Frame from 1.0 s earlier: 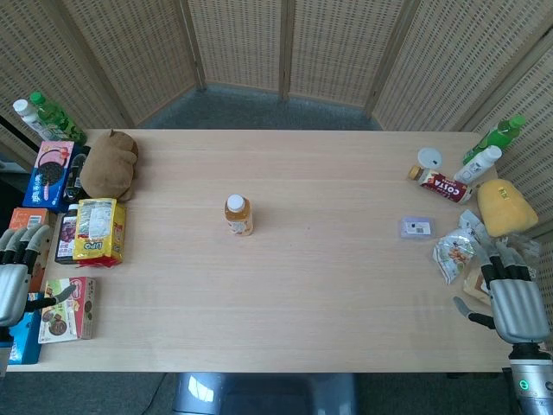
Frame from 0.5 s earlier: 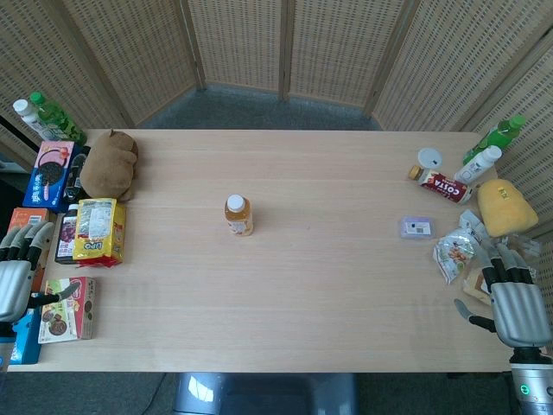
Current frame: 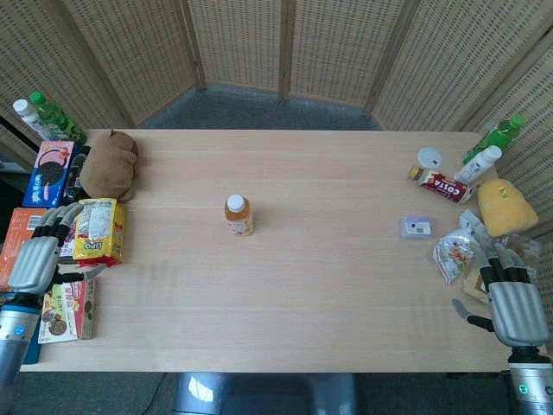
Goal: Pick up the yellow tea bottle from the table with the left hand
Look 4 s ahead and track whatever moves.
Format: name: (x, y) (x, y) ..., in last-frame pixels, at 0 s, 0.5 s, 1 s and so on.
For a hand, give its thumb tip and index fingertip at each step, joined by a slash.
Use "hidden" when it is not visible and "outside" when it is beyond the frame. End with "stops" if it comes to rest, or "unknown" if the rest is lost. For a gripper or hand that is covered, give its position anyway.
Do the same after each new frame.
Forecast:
yellow tea bottle: (239, 216) (239, 216) (239, 216) (239, 216) (239, 216) (245, 219) (234, 208) (219, 185) (204, 162)
left robot hand: (105, 265)/(82, 206) (161, 250)/(147, 194) (199, 239)/(186, 186) (236, 232)/(223, 182) (249, 235)/(240, 188) (257, 229)/(251, 201) (247, 217)/(237, 190) (231, 196)/(225, 165) (218, 177)/(219, 143)
right robot hand: (454, 300)/(473, 244) (457, 303)/(476, 246) (467, 306)/(489, 250) (478, 310)/(505, 253) (486, 313)/(515, 256) (490, 315)/(521, 259) (478, 312)/(505, 255) (468, 311)/(493, 254) (467, 312)/(493, 256)

